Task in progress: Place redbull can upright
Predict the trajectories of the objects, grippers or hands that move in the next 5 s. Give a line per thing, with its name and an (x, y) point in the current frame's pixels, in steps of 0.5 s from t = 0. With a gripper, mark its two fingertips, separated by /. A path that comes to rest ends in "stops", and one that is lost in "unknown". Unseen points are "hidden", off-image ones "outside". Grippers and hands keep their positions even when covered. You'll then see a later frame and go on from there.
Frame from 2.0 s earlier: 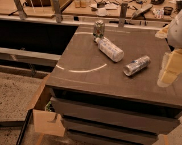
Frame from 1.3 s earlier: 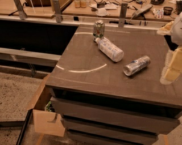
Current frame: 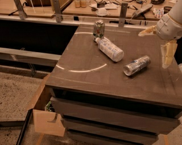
silver and blue Red Bull can: (137, 66) (137, 66) (137, 66) (137, 66) (136, 66) (134, 63) (133, 61) (141, 56) (150, 54) stops
robot gripper with yellow fingers: (139, 35)/(165, 67) (136, 39)/(162, 69) (133, 43)/(159, 71) (135, 51)/(153, 70) (138, 58)/(147, 68) (137, 56)/(145, 66) (137, 54)/(144, 64) (146, 48)/(155, 57) (152, 42)/(163, 53) (151, 40)/(164, 50) (149, 40)/(165, 49)

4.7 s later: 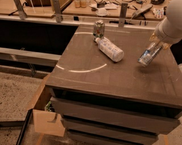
silver and blue Red Bull can: (151, 54) (151, 54) (150, 55) (145, 57) (131, 54) (127, 52) (123, 49) (124, 52) (123, 53) (123, 55) (123, 58)
robot gripper with yellow fingers: (150, 40)/(164, 49) (149, 40)/(165, 48) (148, 41)/(165, 48) (142, 42)/(158, 44) (129, 39)/(145, 39) (122, 39)/(137, 37) (115, 38)/(129, 34) (117, 43)/(130, 37) (116, 43)/(129, 38) (116, 45)/(129, 39) (115, 48)/(129, 43)

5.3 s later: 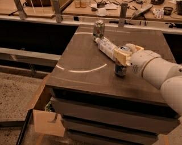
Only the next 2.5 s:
robot gripper with yellow fingers: (115, 51)/(128, 45) (111, 54)/(130, 46) (104, 58)/(139, 45) (105, 55)/(149, 38) (116, 44)/(166, 26) (125, 36)/(181, 18)

